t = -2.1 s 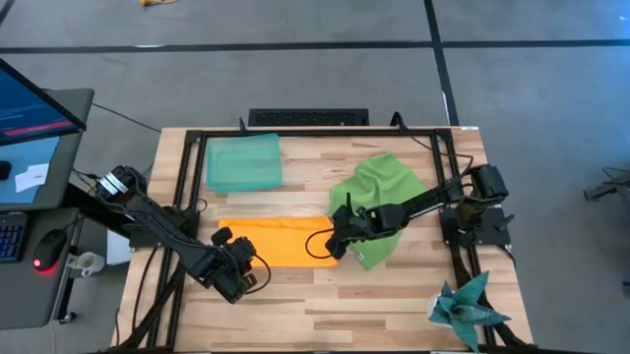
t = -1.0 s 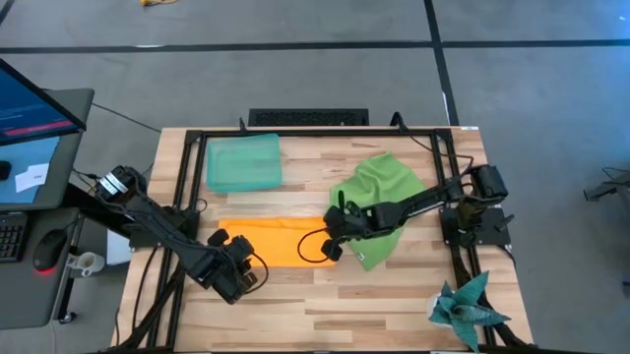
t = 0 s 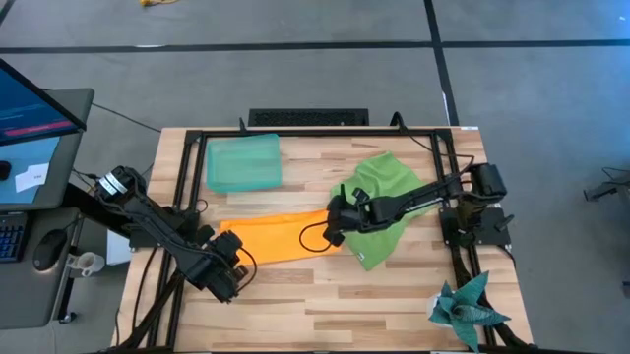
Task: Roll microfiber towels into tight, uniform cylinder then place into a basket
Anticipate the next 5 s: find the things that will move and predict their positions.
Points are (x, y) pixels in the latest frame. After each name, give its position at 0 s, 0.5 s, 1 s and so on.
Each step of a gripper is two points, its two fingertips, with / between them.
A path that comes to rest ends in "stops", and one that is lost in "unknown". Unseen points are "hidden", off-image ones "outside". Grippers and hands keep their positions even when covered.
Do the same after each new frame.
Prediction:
robot's left gripper: (230, 245)/(235, 251) (228, 232)/(233, 237) (231, 216)/(236, 221) (227, 217)/(236, 225) (226, 209)/(234, 215) (235, 216)/(240, 222) (227, 222)/(233, 227) (228, 226)/(233, 230) (230, 232)/(230, 232) (235, 239)/(235, 239) (224, 235)/(224, 235)

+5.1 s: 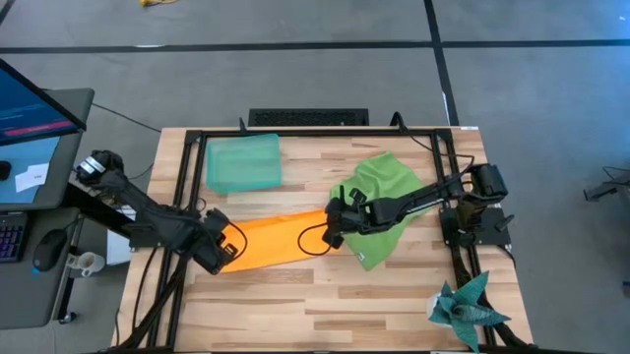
orange microfiber towel: (277, 240) (278, 236) (278, 236) (278, 236) (278, 236) (278, 236) (274, 245) (269, 256) (264, 262) (259, 262) (270, 255)
robot's left gripper: (222, 236)/(222, 236) (221, 230)/(221, 230) (220, 233)/(220, 233) (218, 231)/(223, 234) (249, 234)/(254, 240) (282, 223)/(286, 229) (304, 237)/(307, 242) (294, 258)/(295, 263) (266, 280)/(266, 286) (238, 258)/(240, 263) (245, 246)/(247, 251)
robot's right gripper: (330, 214)/(331, 214) (331, 206)/(331, 206) (331, 211)/(331, 210) (330, 213)/(333, 207) (337, 202)/(341, 194) (355, 200)/(359, 191) stops

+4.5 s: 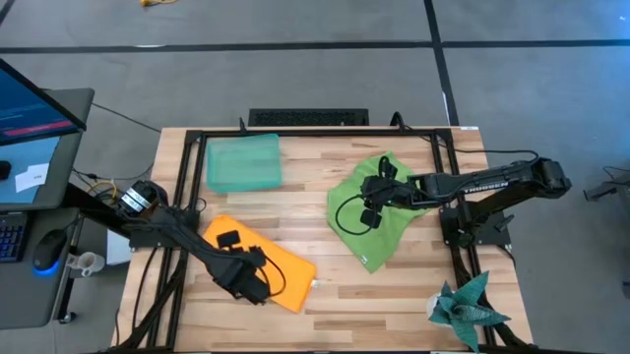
orange microfiber towel: (259, 262) (270, 255) (281, 249) (285, 247) (285, 247) (284, 248) (279, 249) (273, 249) stops
robot's left gripper: (238, 258)/(240, 263) (245, 246)/(247, 251) (272, 228)/(272, 233) (286, 235)/(287, 240) (301, 264)/(302, 269) (291, 277)/(292, 282) (268, 279)/(268, 284) (273, 286)/(273, 291) (265, 295)/(265, 301) (265, 293)/(266, 299) (264, 257)/(265, 262)
robot's right gripper: (357, 196)/(361, 187) (356, 196)/(360, 187) (356, 196)/(359, 187) (356, 196)/(359, 187) (356, 196)/(360, 187) (356, 196)/(360, 187) (356, 196)/(360, 188) (353, 200)/(356, 192) (342, 232)/(343, 222) (328, 253)/(327, 243) (326, 247)/(325, 237)

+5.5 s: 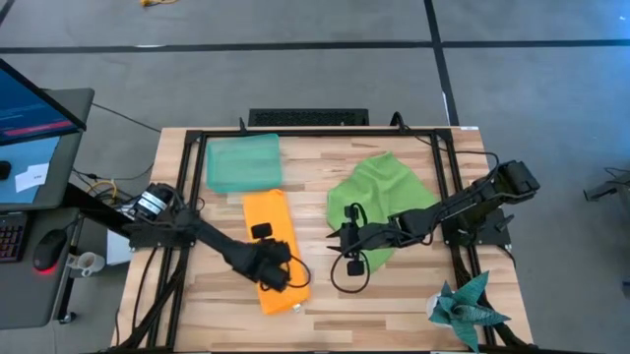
orange microfiber towel: (276, 250) (292, 250) (292, 248) (292, 246) (292, 246) (292, 247) (291, 248) (291, 243) (292, 241) stops
robot's left gripper: (279, 247)/(280, 252) (300, 242)/(301, 247) (294, 252)/(294, 258) (297, 289)/(296, 295) (292, 302)/(289, 318) (294, 301)/(292, 315) (295, 302)/(294, 307) (297, 296)/(297, 297) (299, 294)/(299, 294) (302, 288)/(302, 289) (296, 284)/(296, 285)
robot's right gripper: (327, 247)/(327, 237) (330, 247)/(329, 237) (330, 253)/(329, 243) (334, 279)/(331, 269) (323, 291)/(319, 278) (325, 295)/(320, 280) (328, 297)/(321, 284) (328, 300)/(322, 288) (329, 290)/(325, 281) (329, 288)/(326, 281) (328, 285)/(327, 284)

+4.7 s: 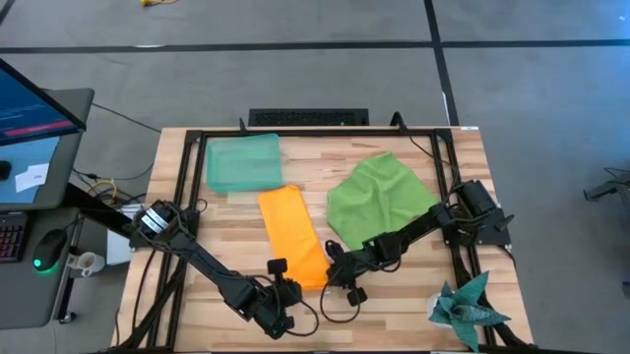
orange microfiber towel: (293, 239) (293, 238) (302, 253) (303, 257) (302, 256) (301, 254) (302, 247) (303, 242) (304, 242) (304, 239) (305, 235)
robot's left gripper: (302, 287)/(302, 287) (292, 285)/(292, 285) (290, 298)/(290, 298) (280, 301)/(280, 301) (280, 280)/(280, 280) (278, 252)/(278, 252) (280, 239)/(280, 239) (279, 232)/(279, 232) (280, 241)/(280, 241) (279, 221)/(279, 221) (280, 218)/(281, 219)
robot's right gripper: (328, 286)/(327, 282) (327, 287)/(327, 287) (334, 300)/(334, 300) (334, 306)/(334, 306) (327, 277)/(326, 277) (320, 252)/(320, 252) (319, 238)/(319, 237) (321, 237)/(321, 236) (322, 248)/(322, 248) (319, 227)/(319, 227) (321, 226)/(321, 226)

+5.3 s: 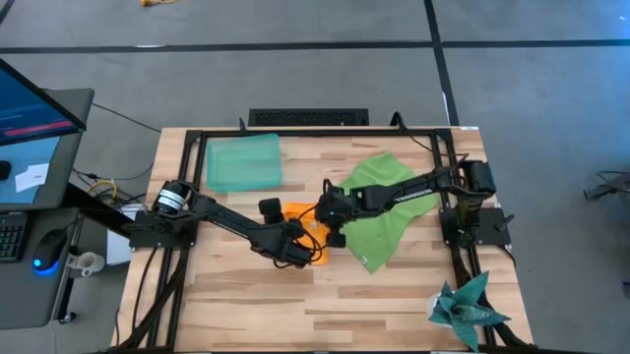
robot's left gripper: (277, 215)/(278, 220) (258, 217)/(260, 223) (259, 219)/(260, 225) (278, 237)/(280, 243) (291, 245)/(292, 251) (288, 240)/(290, 247) (299, 240)/(301, 247) (295, 243)/(298, 249) (289, 243)/(292, 249) (286, 241)/(288, 247) (292, 245)/(294, 251)
robot's right gripper: (321, 221)/(321, 221) (321, 213)/(321, 211) (321, 208)/(323, 197) (334, 222)/(334, 210) (319, 225)/(320, 213) (318, 220)/(318, 217) (315, 218)/(315, 217) (311, 218)/(311, 218) (316, 209)/(316, 208) (318, 204)/(318, 203) (323, 224)/(323, 223)

